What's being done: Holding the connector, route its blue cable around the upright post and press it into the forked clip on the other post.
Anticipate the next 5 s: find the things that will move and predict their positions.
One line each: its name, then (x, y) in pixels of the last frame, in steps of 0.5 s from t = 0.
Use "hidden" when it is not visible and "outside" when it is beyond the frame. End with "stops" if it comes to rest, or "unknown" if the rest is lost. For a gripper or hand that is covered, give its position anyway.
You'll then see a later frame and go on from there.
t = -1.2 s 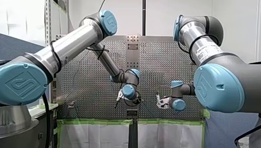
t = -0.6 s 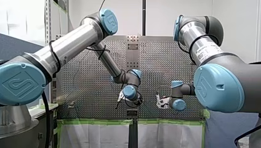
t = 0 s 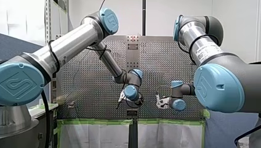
robot's left gripper: (140, 102) (138, 102) (140, 101) (139, 102) (139, 101) (138, 102) (137, 98) (132, 94) (130, 92) (127, 89) (122, 82)

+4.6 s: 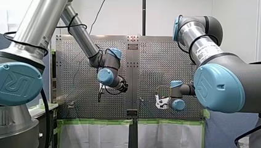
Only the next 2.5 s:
robot's left gripper: (126, 88) (121, 81) (116, 77) (117, 67) (116, 69) (115, 69)
robot's right gripper: (165, 100) (164, 101) (164, 101) (164, 101) (167, 100) (168, 90)

